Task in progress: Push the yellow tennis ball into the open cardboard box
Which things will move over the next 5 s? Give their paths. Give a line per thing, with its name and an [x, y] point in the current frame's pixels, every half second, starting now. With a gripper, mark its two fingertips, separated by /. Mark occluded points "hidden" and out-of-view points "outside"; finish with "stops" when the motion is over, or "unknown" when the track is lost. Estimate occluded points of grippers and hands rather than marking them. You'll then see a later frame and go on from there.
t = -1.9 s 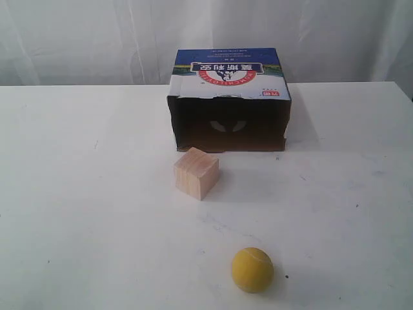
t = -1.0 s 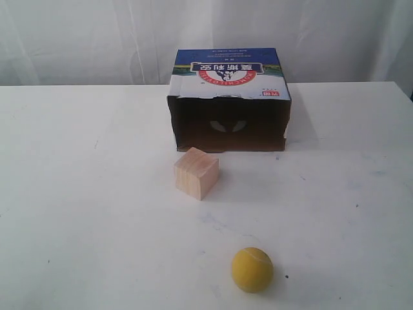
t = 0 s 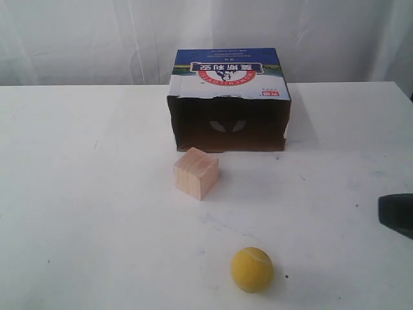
yellow tennis ball: [252, 270] [252, 270] [252, 270] [253, 268] [257, 259] [261, 254] [259, 256] [255, 252] [290, 243] [340, 235] [350, 230]
robot's right gripper: [380, 212]/[380, 212] [257, 269]/[257, 269] [245, 270]/[245, 270] [245, 269]/[245, 269] [257, 248]/[257, 248] [268, 192]/[268, 192] [258, 240]/[258, 240] [248, 256]/[248, 256] [281, 196]/[281, 196] [344, 230]/[344, 230] [358, 224]/[358, 224]

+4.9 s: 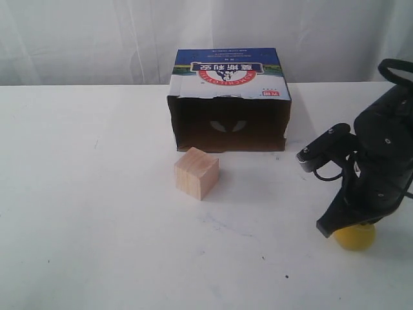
yellow tennis ball: [355, 232] [330, 225] [298, 212] [288, 203] [277, 194] [263, 179] [236, 138] [202, 103] [203, 103] [203, 105] [198, 102]
robot's right gripper: [358, 224]/[358, 224] [308, 199]/[308, 199] [309, 197]/[309, 197] [283, 209]/[284, 209] [277, 183]/[277, 183] [280, 187]/[280, 187] [246, 151]/[246, 151] [275, 132]/[275, 132] [301, 154]/[301, 154] [295, 123]/[295, 123] [349, 183]/[349, 183]

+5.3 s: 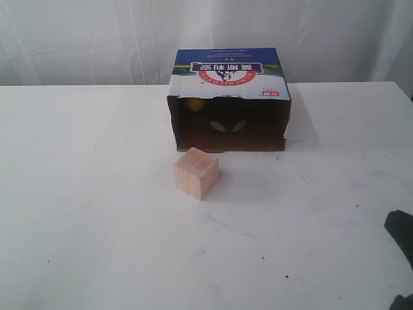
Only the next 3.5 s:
robot's right gripper: [389, 222]/[389, 222] [412, 218]/[412, 218] [412, 219]/[412, 219] outside outside stops

